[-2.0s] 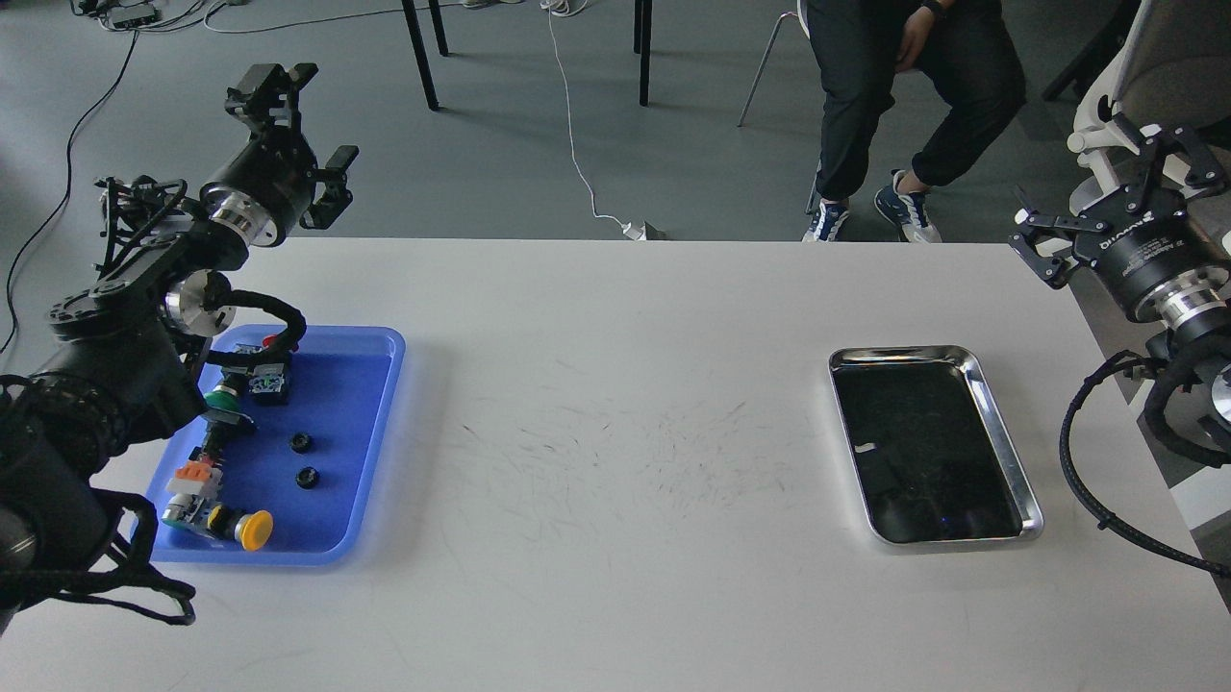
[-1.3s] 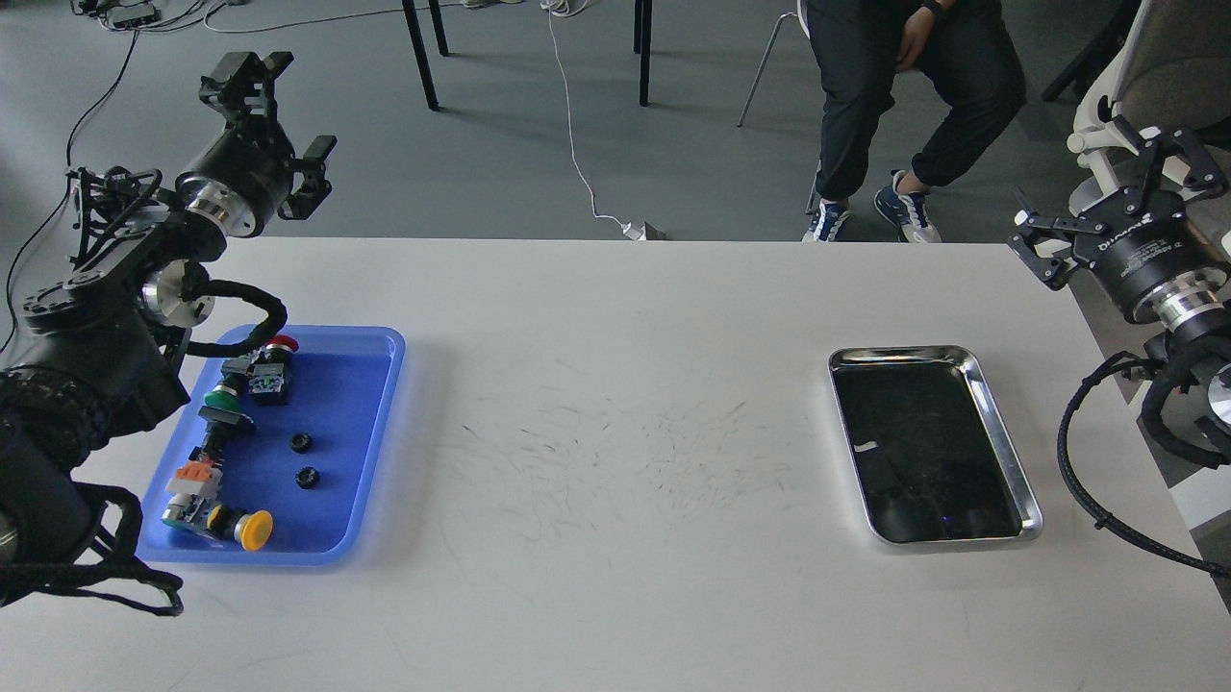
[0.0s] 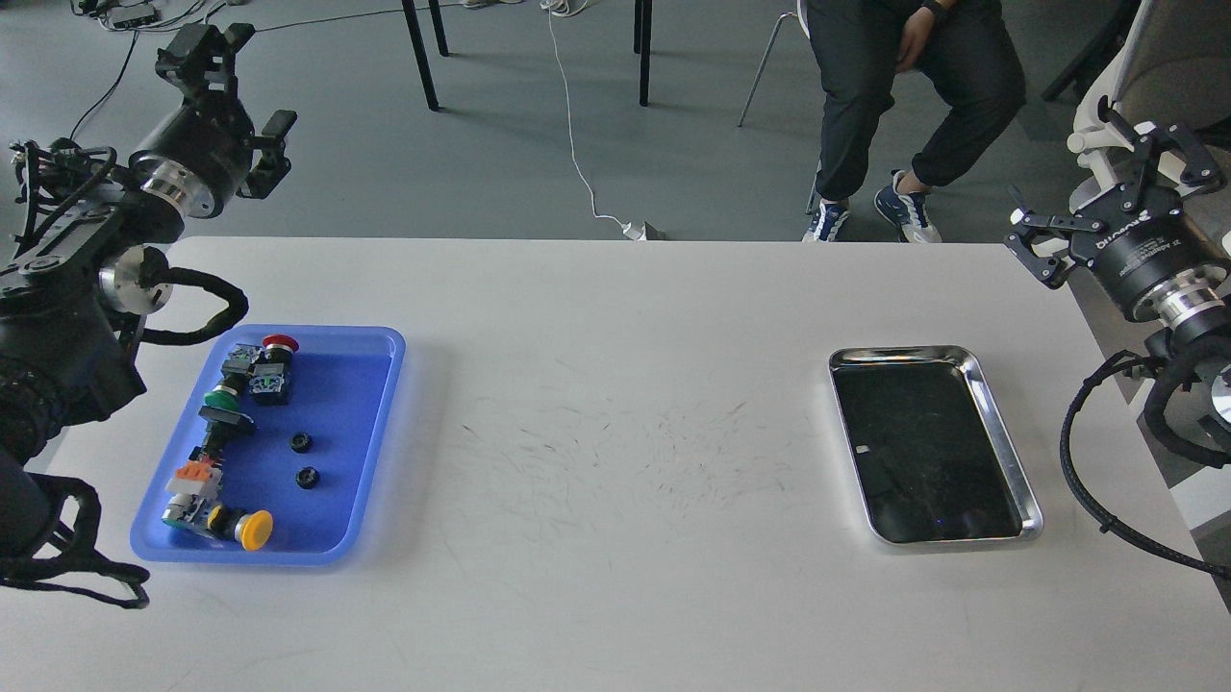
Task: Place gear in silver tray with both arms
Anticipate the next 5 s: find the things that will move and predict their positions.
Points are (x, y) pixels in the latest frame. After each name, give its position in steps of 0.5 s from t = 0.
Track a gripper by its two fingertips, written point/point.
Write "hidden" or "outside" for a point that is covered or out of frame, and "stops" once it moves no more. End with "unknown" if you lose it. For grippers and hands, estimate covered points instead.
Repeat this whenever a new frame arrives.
small black gear: (302, 442) (302, 442) (302, 442) (302, 442) (302, 442) (302, 442) (301, 443) (408, 407) (621, 343) (714, 392) (714, 432)
robot's left gripper: (239, 34)/(284, 113) outside/(248, 79) (297, 121)/(280, 178) (340, 391)/(286, 361) (334, 446)/(288, 404) (320, 456)/(285, 425) (300, 452)/(290, 443) (319, 359)/(311, 351) (603, 306)/(595, 296) (750, 441)/(743, 431) (710, 457)/(703, 447)
robot's right gripper: (1110, 115)/(1016, 182) (1105, 113)/(1012, 181) (1105, 110)/(1012, 177) (1101, 110)/(1009, 179) (1101, 106)/(1009, 176) (1101, 105)/(1009, 175) (1102, 101)/(1009, 172) (1103, 90)/(1009, 162) (1147, 101)/(1057, 177) (1175, 126)/(1086, 198) (1173, 127)/(1085, 198)

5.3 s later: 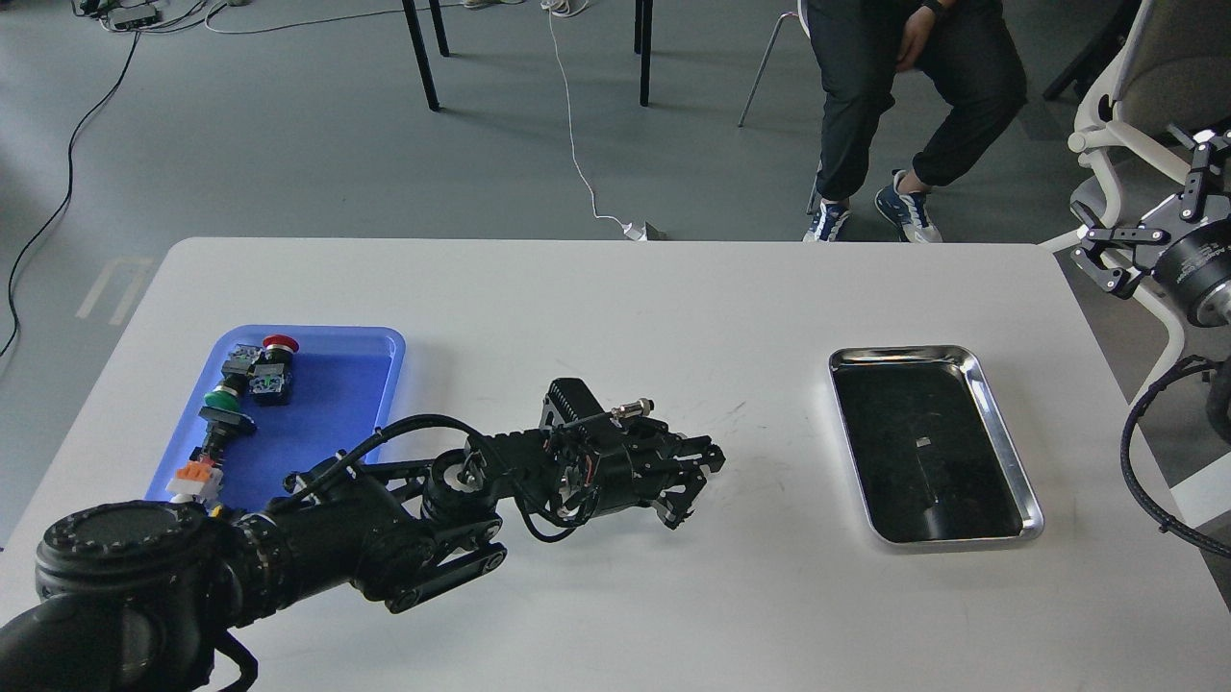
small black gear: (714, 457) (759, 472) (777, 481) (777, 481) (777, 481) (777, 481) (777, 481) (777, 481) hidden (775, 465) (865, 393)
robot's left gripper: (721, 465)/(708, 448) (774, 485)/(742, 445) (778, 310)/(727, 287) (444, 98)/(426, 150) (172, 61)/(219, 147) (182, 90)/(237, 168) (173, 100)/(229, 175) (165, 95)/(222, 170) stops
robot's right gripper: (1171, 126)/(1083, 198) (1162, 125)/(1073, 196) (1116, 98)/(1031, 173) (956, 72)/(902, 160) (779, 230)/(807, 291) (759, 418)/(826, 402) (756, 458)/(819, 433) (745, 474)/(798, 449) (764, 491)/(794, 474) (778, 485)/(782, 482) (815, 366)/(816, 366)

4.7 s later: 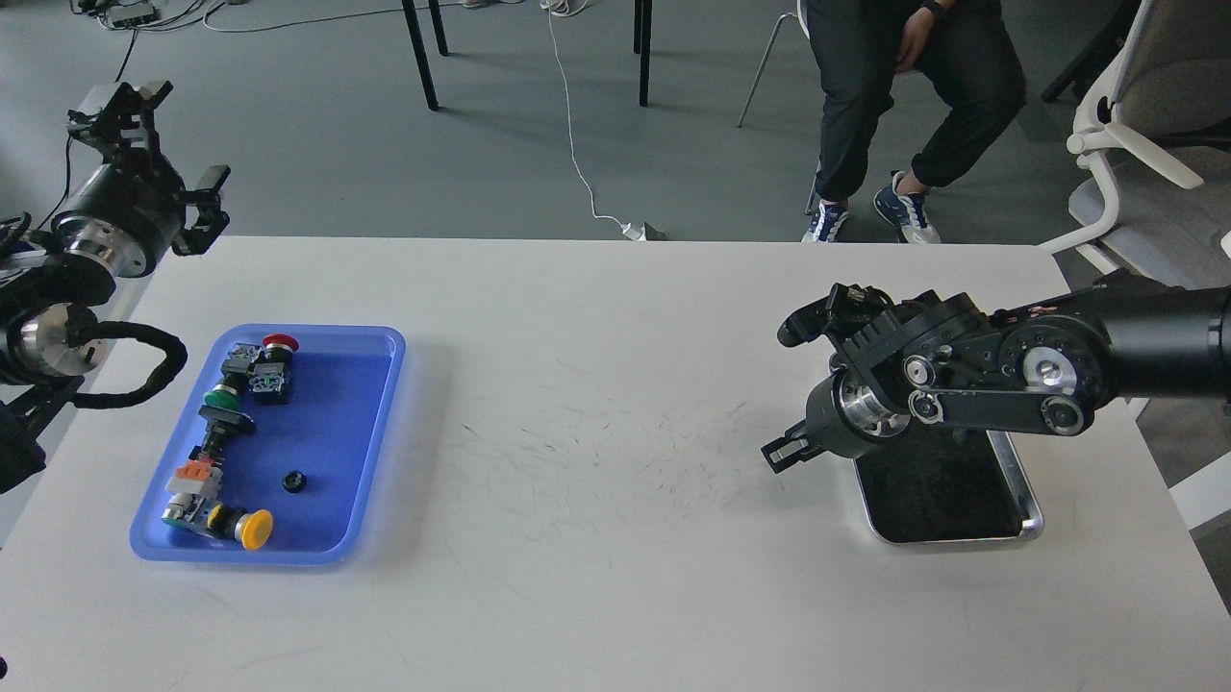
small black gear: (777, 454) (930, 348) (925, 387) (918, 413) stops
robot's left gripper: (156, 91)/(215, 166) (162, 94)/(220, 169) (175, 95)/(232, 170) (177, 95)/(234, 170) (154, 83)/(213, 159) (246, 30)/(264, 115) (444, 358)/(395, 318) (346, 467)/(310, 413) (311, 491)/(277, 445) (314, 479)/(302, 462) (311, 488)/(299, 473)
robot's right gripper: (779, 465)/(780, 465) (910, 341)/(912, 341) (943, 388)/(945, 388) (894, 413)/(950, 413) (869, 268)/(932, 285) outside/(1033, 69) (1182, 160)/(1094, 221) (1155, 216)/(1069, 268) (1139, 218)/(1056, 271) stops

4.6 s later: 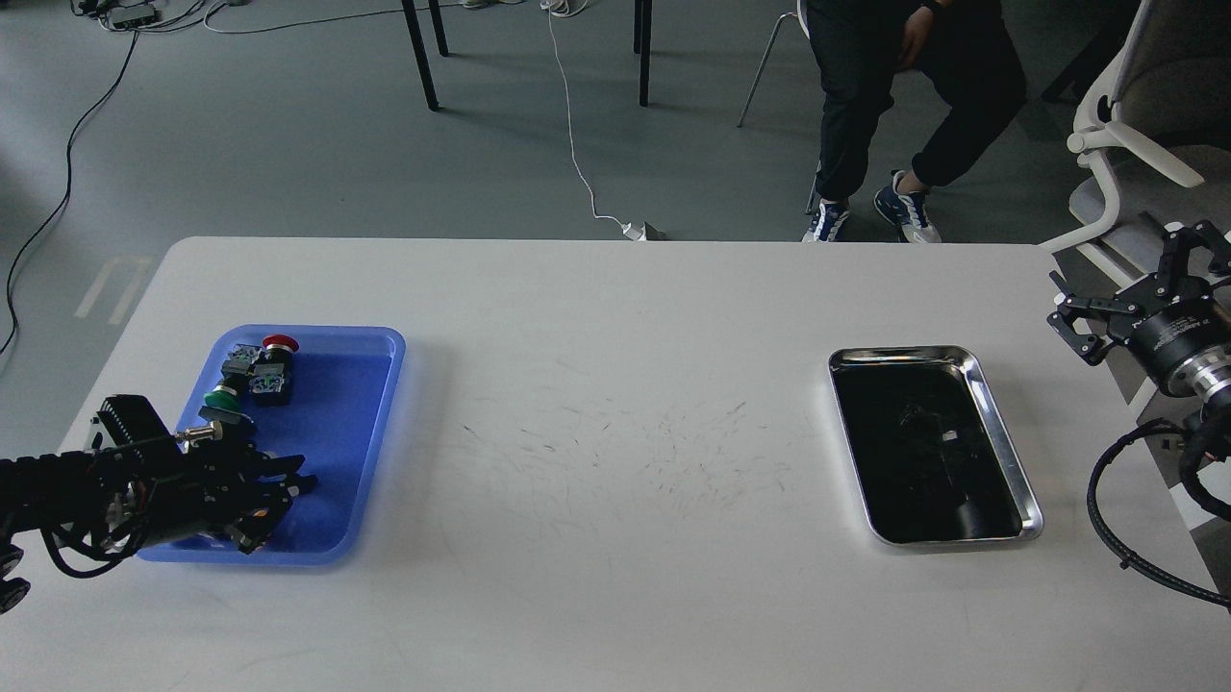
small black gear: (294, 482) (299, 458) (321, 415) (515, 384) (740, 400) (735, 434) (730, 468) (731, 482) stops
robot's left gripper: (312, 482)/(303, 469) (308, 486)/(301, 476) (328, 416)/(323, 410) (543, 345)/(539, 337) (789, 409)/(784, 401) (728, 457)/(724, 449) (749, 469)/(736, 449) (761, 478)/(729, 435) (739, 197)/(685, 202) (384, 70)/(407, 146) (325, 46)/(366, 126)
robot's right gripper: (1142, 217)/(1058, 270) (1139, 212)/(1056, 265) (1142, 210)/(1057, 264) (1149, 203)/(1063, 258) (1167, 204)/(1080, 258) (1183, 200)/(1094, 255) (1176, 201)/(1088, 256) (1175, 197)/(1087, 252) (1087, 132)/(1009, 205) (770, 195)/(798, 264) (768, 406)/(838, 386)

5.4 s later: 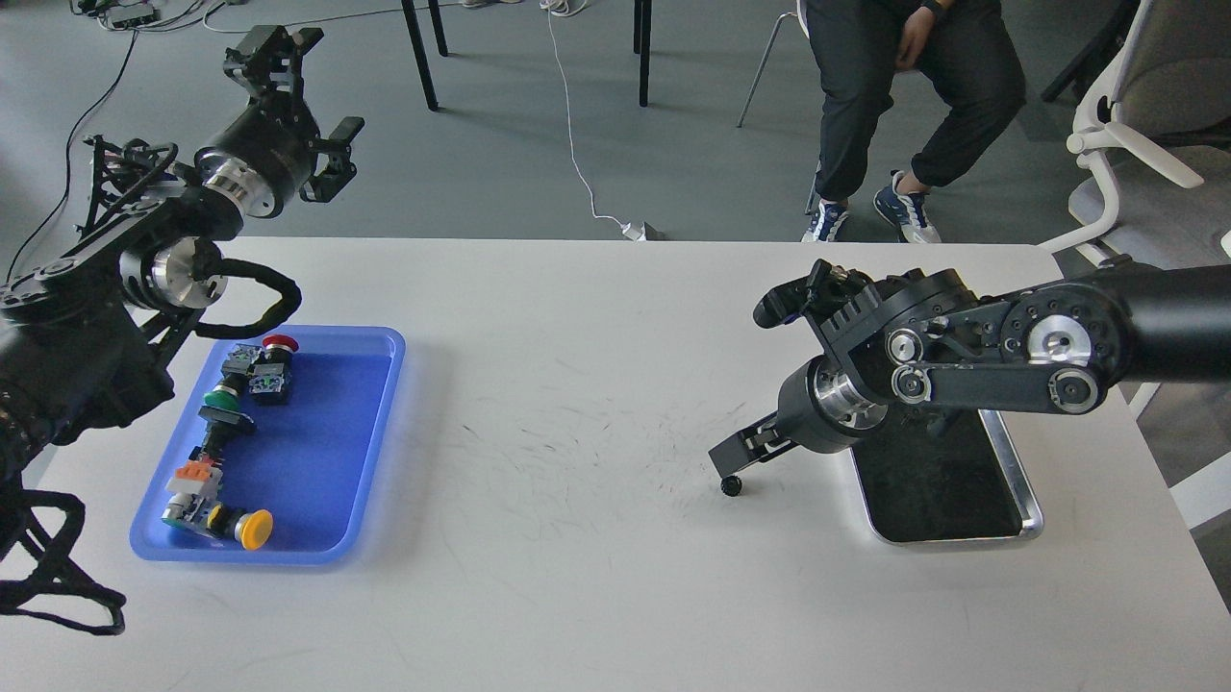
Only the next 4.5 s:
small black gear: (731, 486) hidden (731, 486) (805, 482) (884, 477) (946, 474) stops
robot's left gripper: (308, 37)/(351, 117) (306, 32)/(350, 113) (302, 30)/(347, 110) (290, 26)/(335, 107) (300, 30)/(345, 111) (307, 28)/(350, 108) (304, 25)/(347, 106) (291, 23)/(335, 104) (288, 53)/(340, 128) unknown
robot's right gripper: (719, 467)/(783, 438) (702, 501)/(748, 475) (723, 480)/(725, 479) (725, 375)/(726, 374) (935, 404)/(936, 404) (943, 478)/(947, 478) (900, 441)/(966, 438) (871, 141)/(911, 199) (1092, 59)/(1006, 130) unknown

